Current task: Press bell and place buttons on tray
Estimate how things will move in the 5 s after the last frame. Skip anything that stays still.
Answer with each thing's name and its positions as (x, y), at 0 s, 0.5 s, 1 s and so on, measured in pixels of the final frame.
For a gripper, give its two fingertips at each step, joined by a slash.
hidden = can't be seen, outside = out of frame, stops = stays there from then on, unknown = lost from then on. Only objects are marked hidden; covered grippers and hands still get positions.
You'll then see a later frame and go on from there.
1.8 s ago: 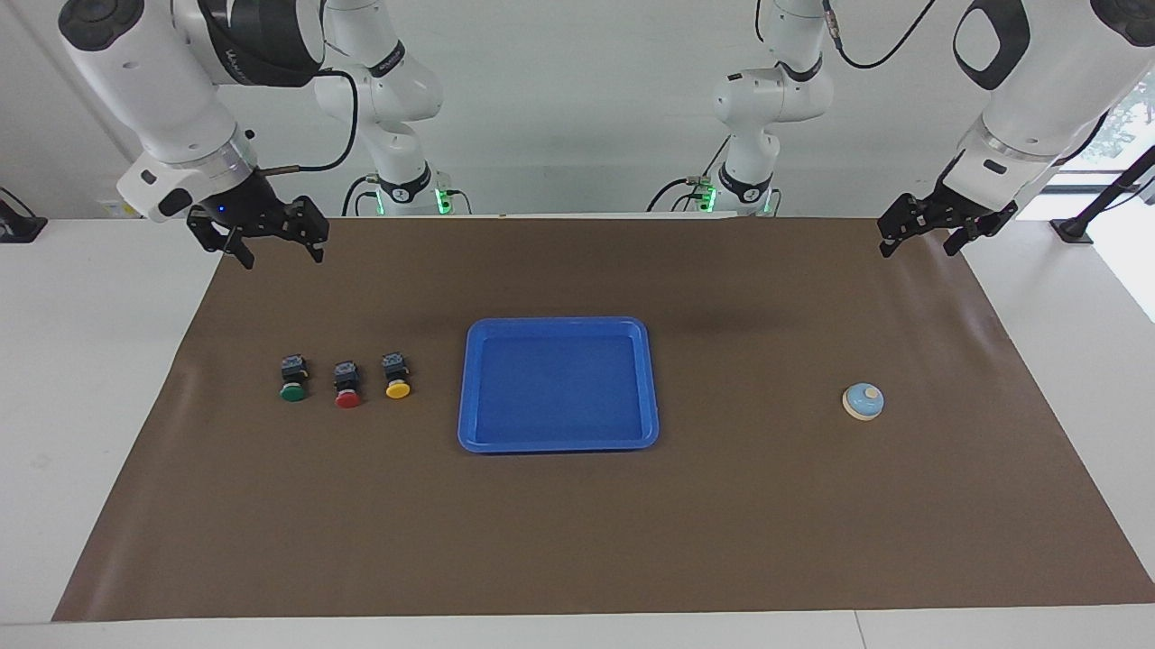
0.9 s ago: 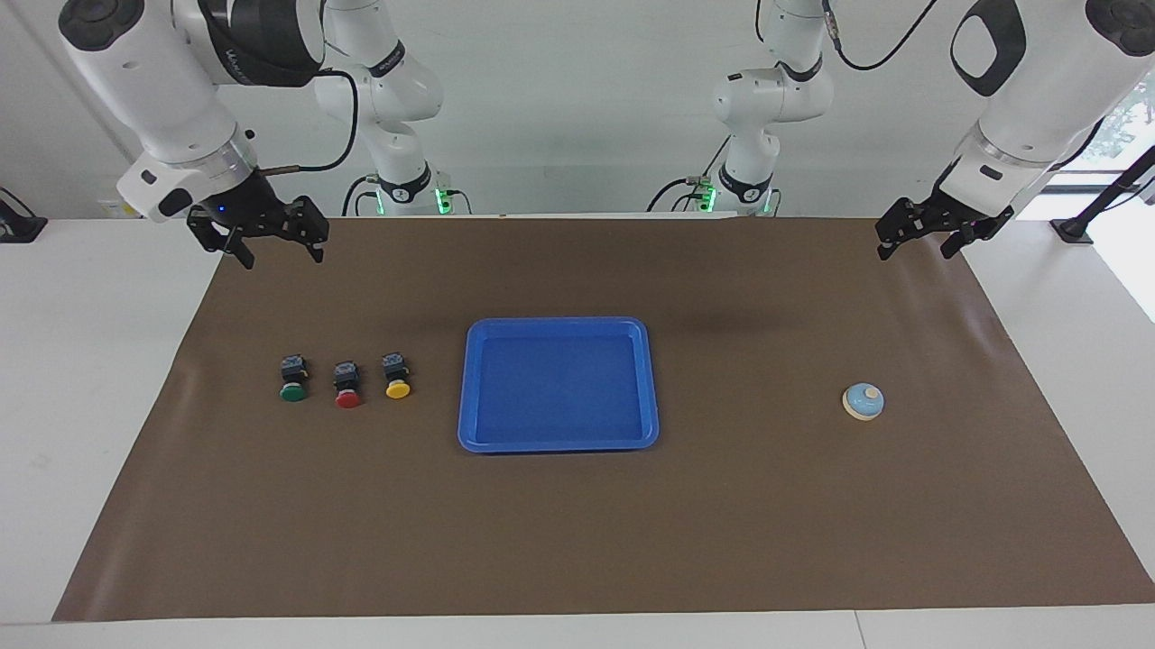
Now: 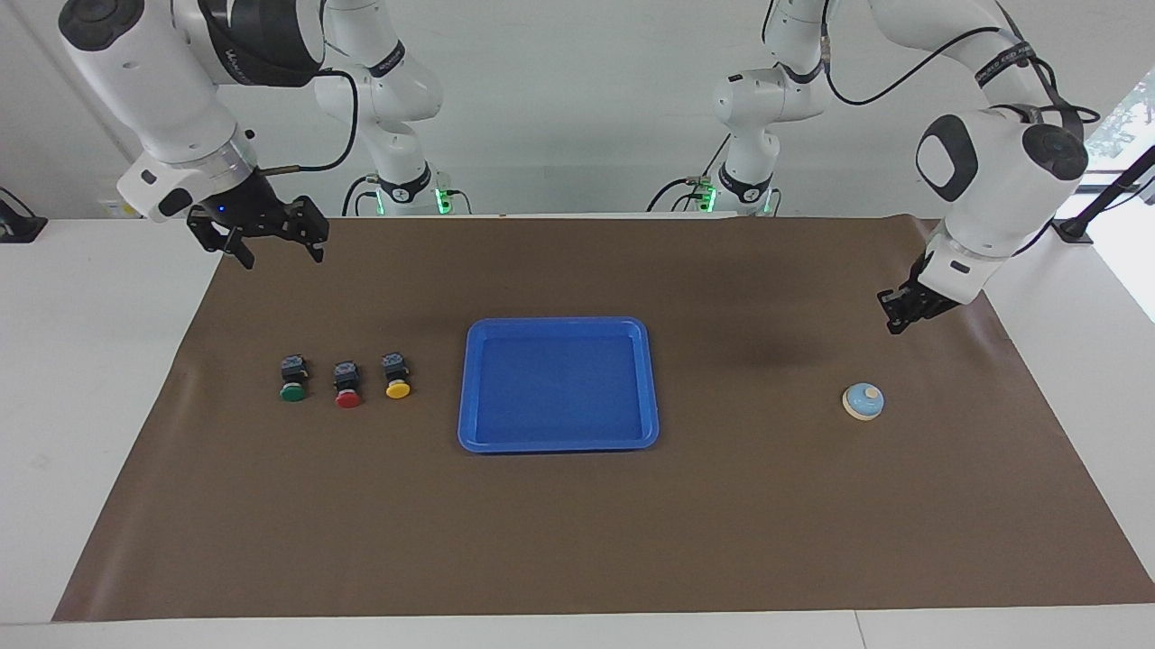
robot's left gripper: (897, 327)/(897, 326) (885, 384)/(885, 384) (875, 397)/(875, 397) (872, 385)/(886, 383) (872, 305)/(926, 300) (871, 246)/(926, 242) (854, 230)/(909, 225) (865, 229)/(920, 225) stops
robot's right gripper: (252, 262)/(316, 257) (252, 262)/(316, 257) (252, 262)/(316, 257) (252, 262)/(316, 257) (252, 262)/(316, 257) (252, 262)/(316, 257) (252, 262)/(316, 257) (252, 262)/(316, 257) (246, 291)/(308, 287) (255, 367)/(311, 364) (255, 365)/(306, 366)

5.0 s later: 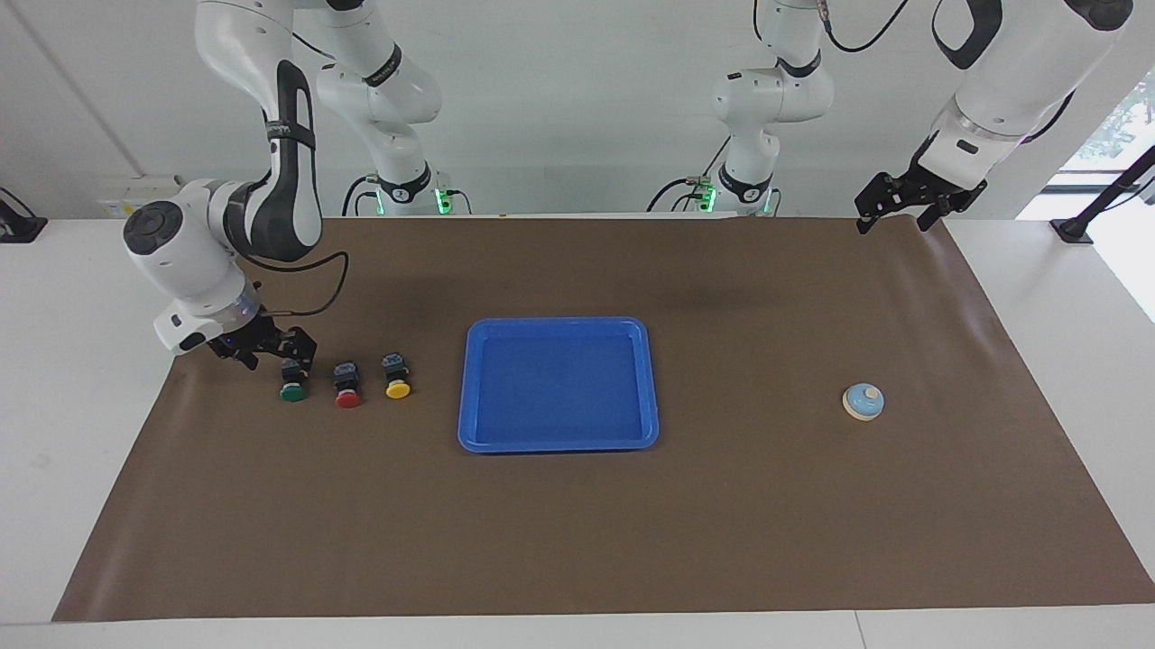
green push button: (294, 377) (294, 377) (294, 377) (293, 378) (292, 381) (311, 381) (381, 374) (463, 357) (496, 352) stops
robot's right gripper: (255, 365)/(306, 366) (263, 365)/(311, 368) (269, 366)/(316, 369) (280, 368)/(316, 370) (290, 373)/(310, 374) (294, 373)/(316, 373) (383, 365)/(405, 368) (466, 343)/(487, 347) (493, 340)/(513, 343) (491, 346)/(512, 347) (486, 352)/(506, 351)

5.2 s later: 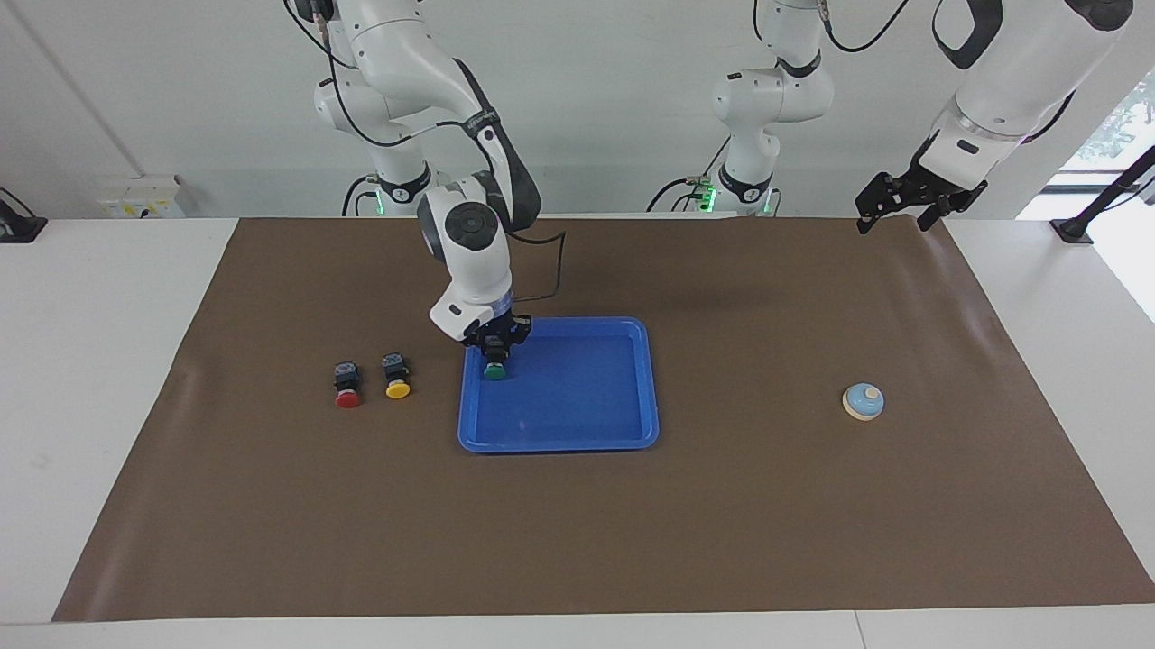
robot's right gripper: (485, 352)/(505, 351) (476, 350)/(512, 350) (455, 348)/(502, 351) (424, 352)/(474, 355) (351, 365)/(402, 367) (322, 375)/(373, 371) (321, 379)/(371, 372) (318, 380)/(368, 372) (324, 380)/(370, 374) (338, 381)/(359, 378) (352, 375)/(374, 373)

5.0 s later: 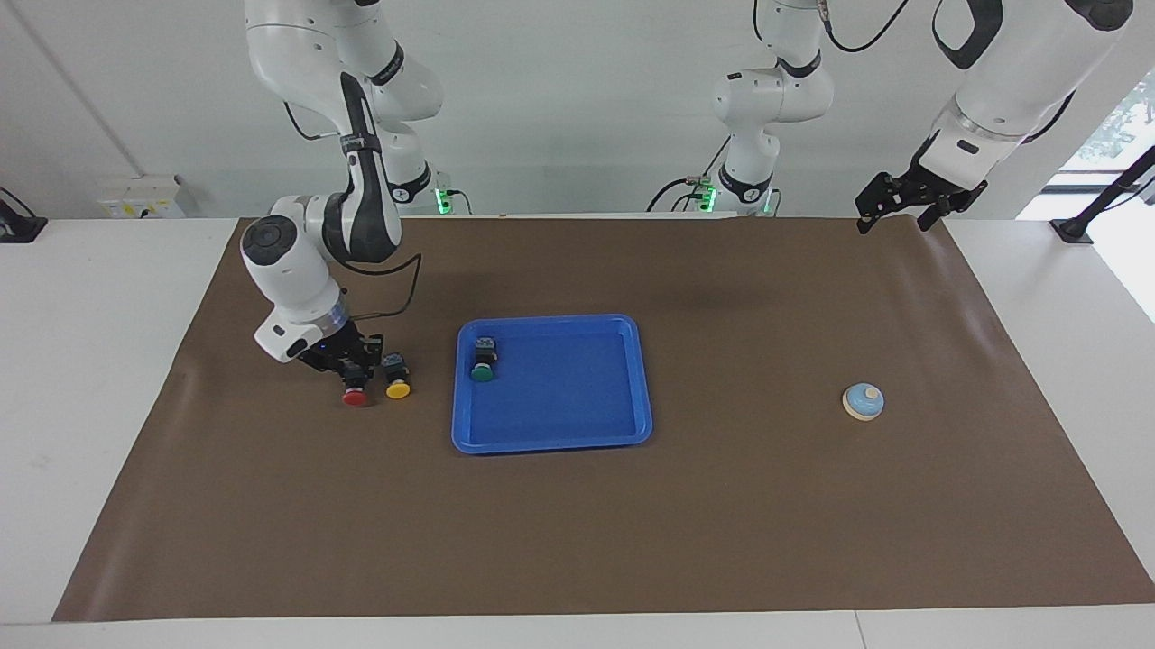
red push button: (354, 382) (416, 370) (483, 353) (534, 355) (538, 363) stops
robot's right gripper: (348, 376)/(369, 374) (426, 357)/(448, 358) (493, 342)/(514, 344) (529, 347)/(550, 349) (524, 349)/(556, 353) (506, 345)/(553, 352) (405, 358)/(458, 358) (352, 373)/(404, 364) (360, 370)/(409, 361) (365, 369)/(413, 361) (377, 371)/(410, 365)

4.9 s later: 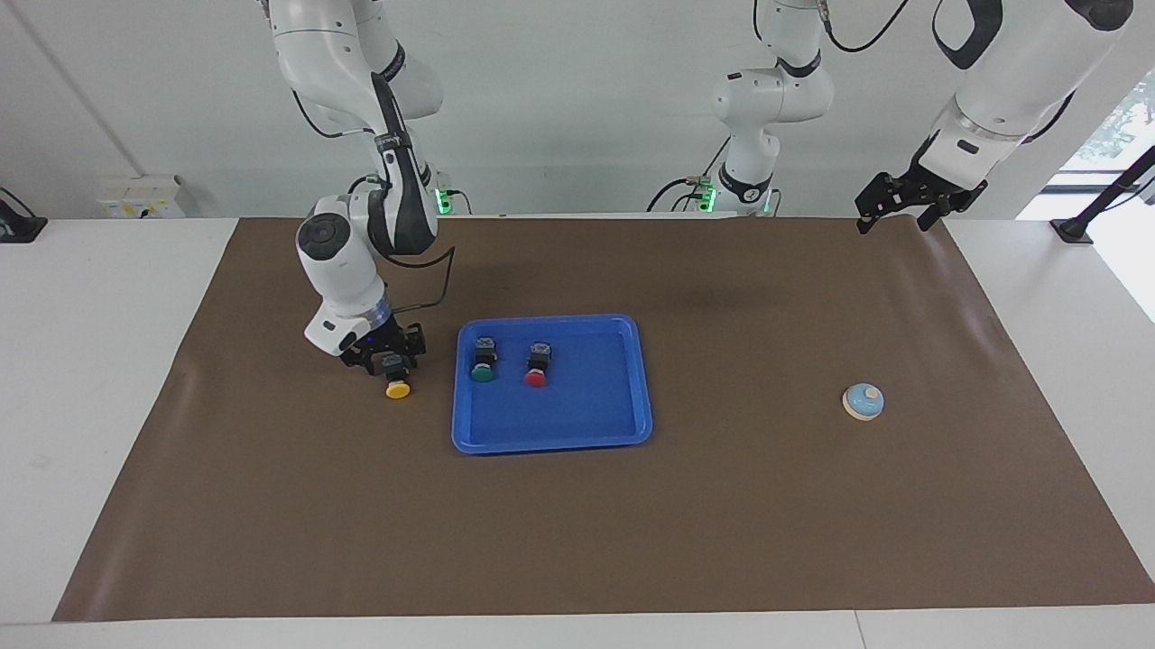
yellow push button: (395, 375) (394, 375) (449, 363) (534, 354) (569, 363) (580, 370) stops
robot's right gripper: (373, 371)/(412, 364) (382, 373)/(403, 369) (436, 353)/(459, 352) (532, 338)/(554, 339) (562, 359)/(584, 361) (576, 359)/(596, 362) (564, 358)/(602, 362) (532, 355)/(581, 363) (437, 302)/(494, 304) (307, 247)/(368, 240) (251, 244)/(316, 239)

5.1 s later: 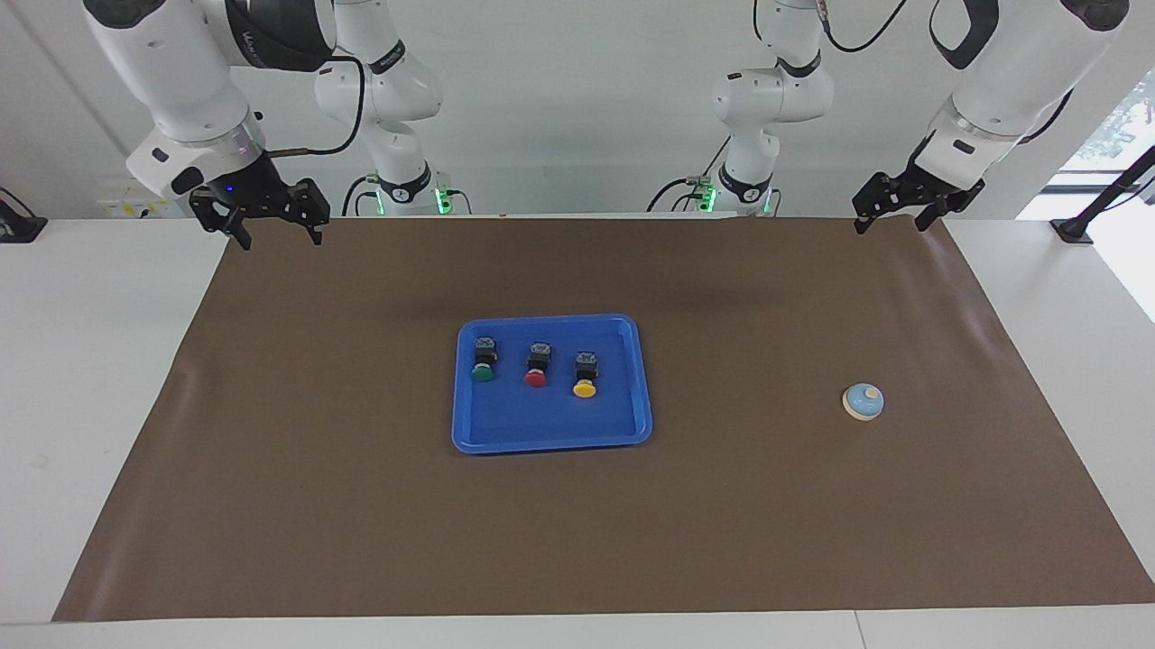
robot's left gripper: (863, 228)/(919, 224) (868, 234)/(924, 230) (894, 259)/(910, 258) (894, 334)/(894, 334) (887, 380)/(887, 380) (878, 389)/(878, 389) (904, 343)/(909, 342) (895, 259)/(945, 256) (893, 253)/(951, 250) stops

